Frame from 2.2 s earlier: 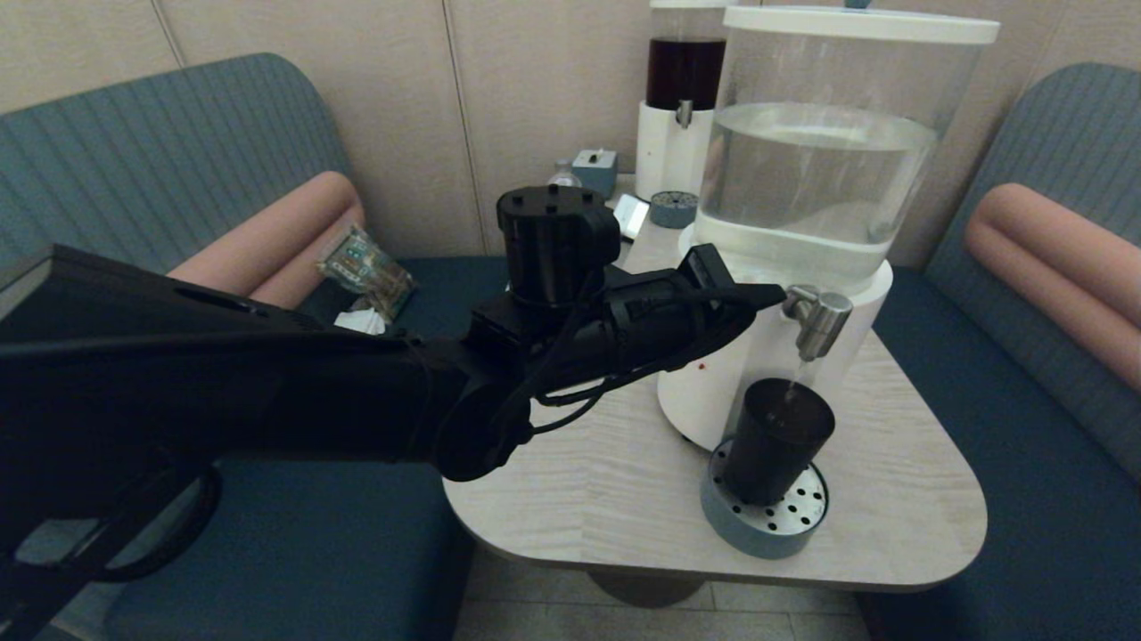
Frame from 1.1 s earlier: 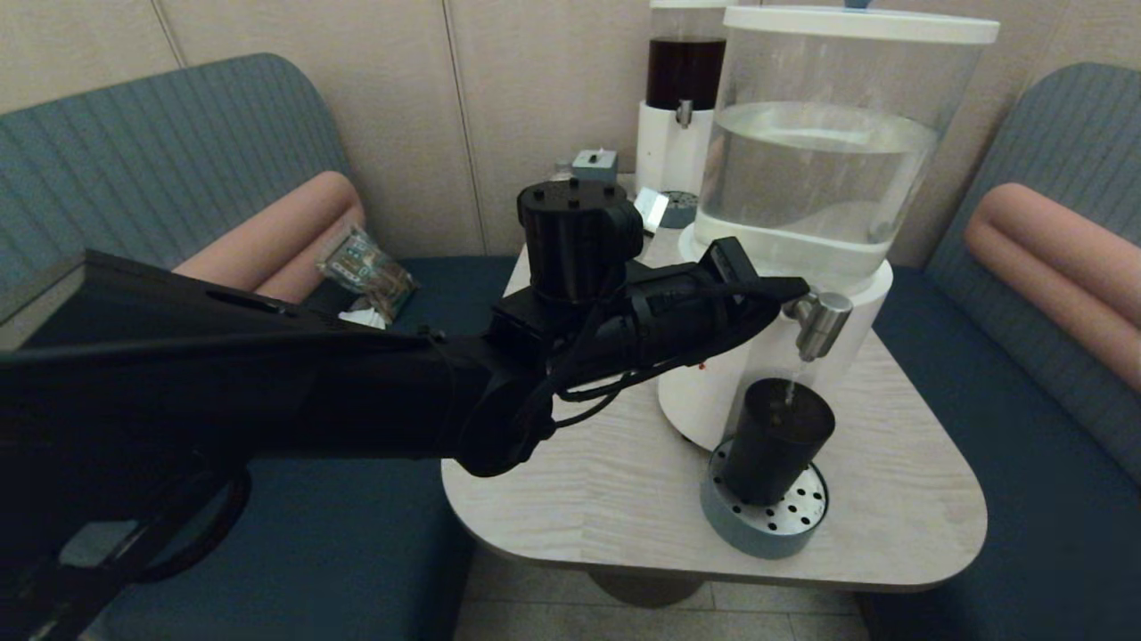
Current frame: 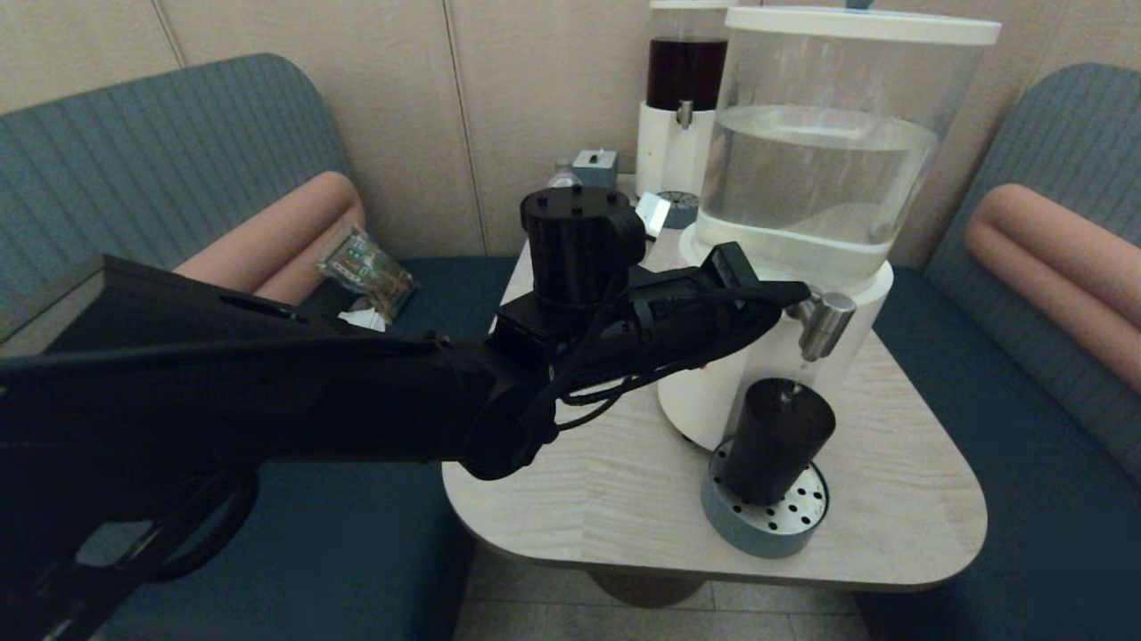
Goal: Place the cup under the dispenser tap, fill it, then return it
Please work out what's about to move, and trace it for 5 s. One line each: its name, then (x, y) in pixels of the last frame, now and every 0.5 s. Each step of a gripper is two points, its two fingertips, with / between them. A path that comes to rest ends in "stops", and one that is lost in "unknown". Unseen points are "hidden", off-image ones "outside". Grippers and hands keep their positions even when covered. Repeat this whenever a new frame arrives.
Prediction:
robot's left gripper: (792, 286)/(793, 285) (795, 288)/(797, 287) (799, 291)/(800, 290) (803, 294)/(804, 293) (791, 297)/(793, 296) (792, 290)/(793, 289) (797, 285)/(798, 284) (803, 282)/(804, 280) (805, 283)/(807, 282) (737, 324)/(739, 324) (693, 389)/(695, 390)

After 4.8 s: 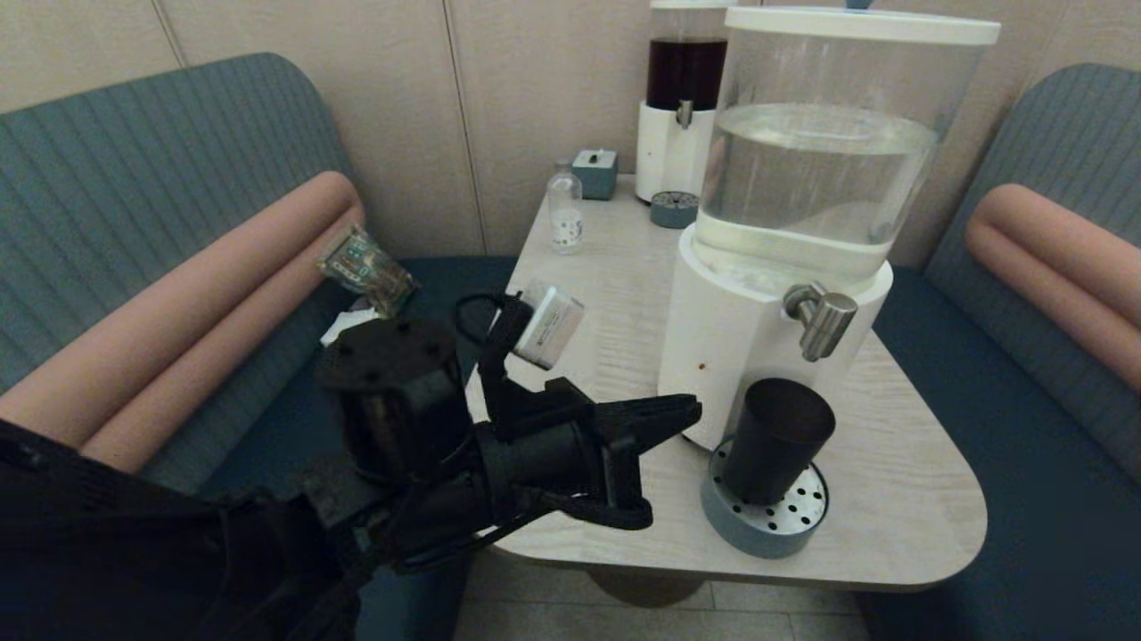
dark plastic cup: (776, 442) (776, 442) (776, 442) (776, 442) (776, 442) (775, 441) (773, 439) (772, 439) (766, 446) (689, 417) (577, 350)
robot's left gripper: (692, 397)/(694, 398) (698, 397)/(730, 428) (720, 396)/(780, 455) (720, 404)/(787, 471) (729, 398)/(798, 468) (735, 399)/(803, 468) (738, 401)/(805, 468) (749, 407)/(793, 451) (748, 420)/(788, 461) (672, 402)/(710, 438) (554, 328)/(587, 347)

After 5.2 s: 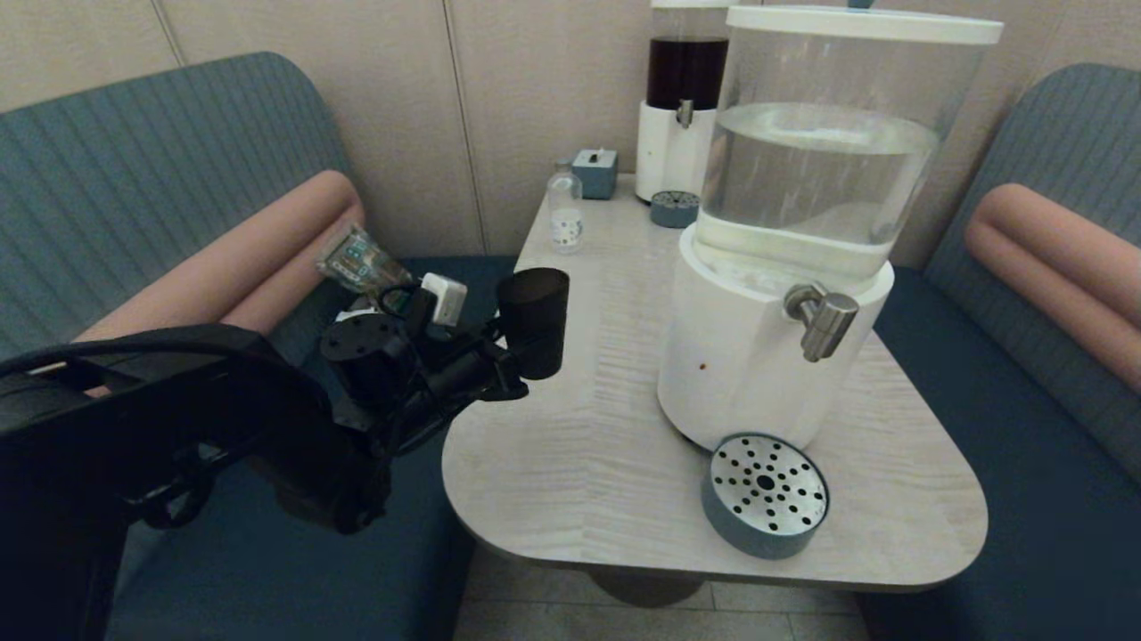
dark plastic cup: (533, 322) (534, 331) (534, 339) stops
robot's left gripper: (526, 310)/(558, 325) (523, 319)/(551, 332) (527, 333)/(555, 345) (523, 336)/(559, 352) (514, 347)/(559, 366) (491, 380)/(542, 400) (441, 360)/(504, 392) (291, 310)/(317, 321) outside outside outside

